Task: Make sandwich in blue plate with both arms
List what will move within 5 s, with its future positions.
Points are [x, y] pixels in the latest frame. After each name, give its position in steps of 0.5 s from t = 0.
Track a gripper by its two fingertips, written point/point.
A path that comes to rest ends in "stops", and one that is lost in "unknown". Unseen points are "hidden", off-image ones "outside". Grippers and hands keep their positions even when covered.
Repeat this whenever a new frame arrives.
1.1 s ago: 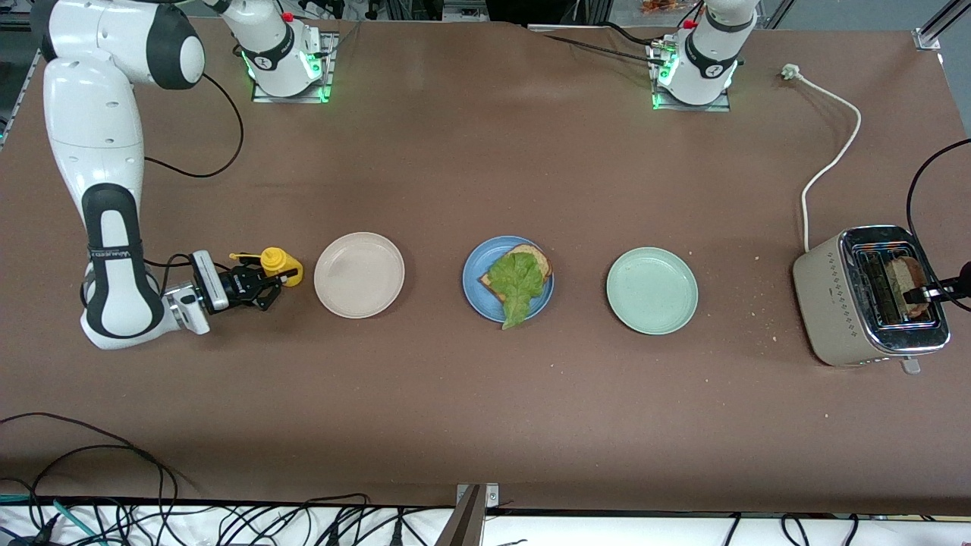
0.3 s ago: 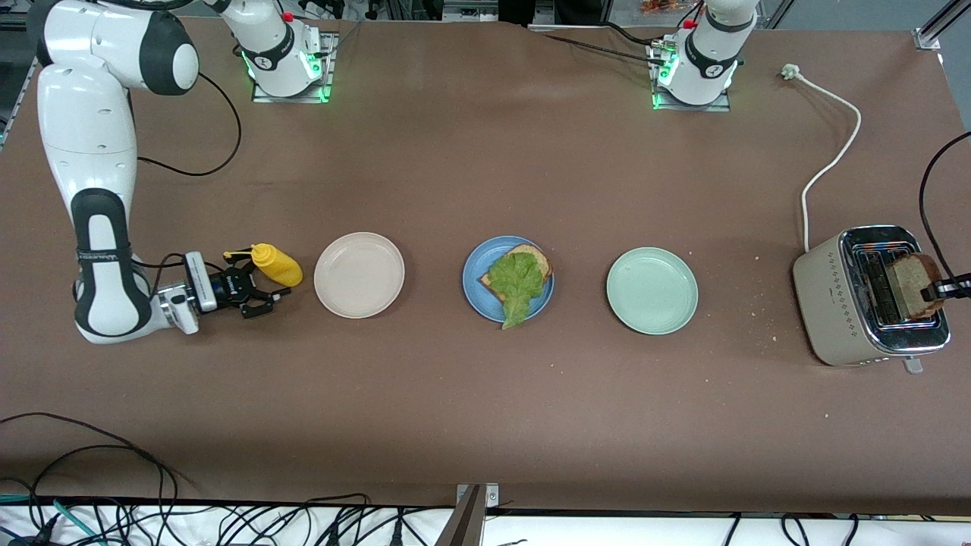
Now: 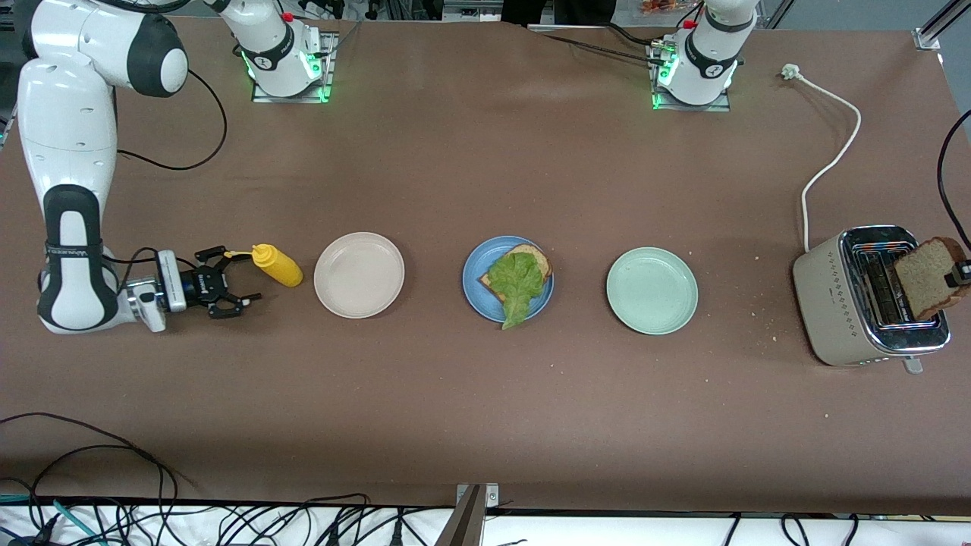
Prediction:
slice of bread: [930, 278] [894, 271] [782, 270] [666, 276] [570, 290] [521, 300] [509, 299] [507, 292] [507, 290] stops
robot's left gripper: [949, 281]/[954, 280] [915, 272]/[921, 271] [803, 267]/[806, 266] [683, 281]/[685, 280] [582, 293]/[585, 291] [537, 297]/[539, 294] [524, 297]/[526, 295] [522, 290]/[524, 288] [526, 285]/[528, 283] [533, 278]/[535, 276] [536, 281]/[545, 270]
robot's right gripper: [261, 293]/[252, 256] [197, 302]/[195, 260] [148, 297]/[153, 253] [134, 283]/[147, 240] [109, 257]/[142, 224] [105, 216]/[158, 203] [105, 193]/[158, 187] [108, 191]/[161, 191] [91, 212]/[146, 213] [59, 193]/[118, 195] [55, 194]/[115, 195]

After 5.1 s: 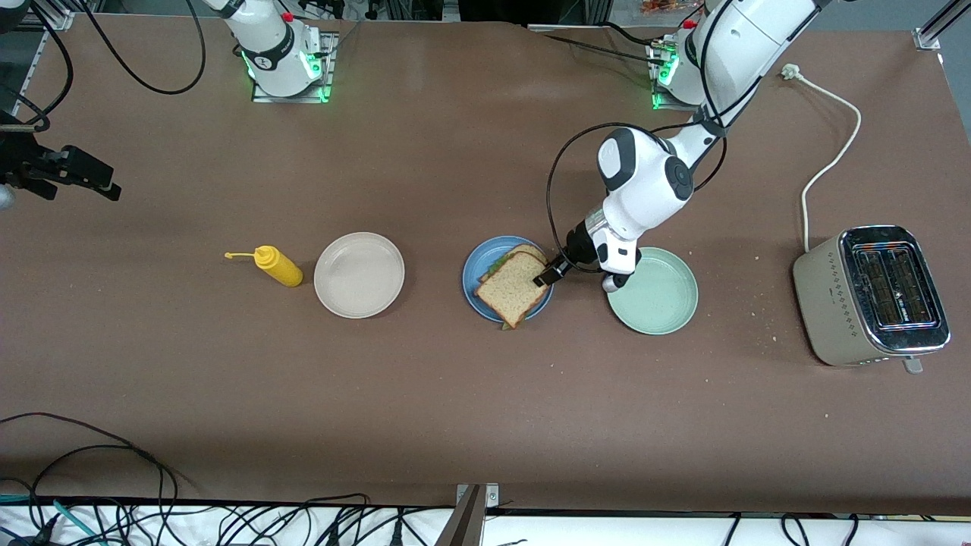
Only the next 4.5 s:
robot's left gripper: [535, 282]/[546, 269] [540, 285]/[558, 262] [613, 272]/[641, 250] [706, 281]/[751, 264] [788, 258]/[843, 243] [787, 258]/[841, 243] [793, 260]/[843, 242] [793, 247]/[845, 232] [783, 237]/[835, 225] [781, 237]/[833, 225]

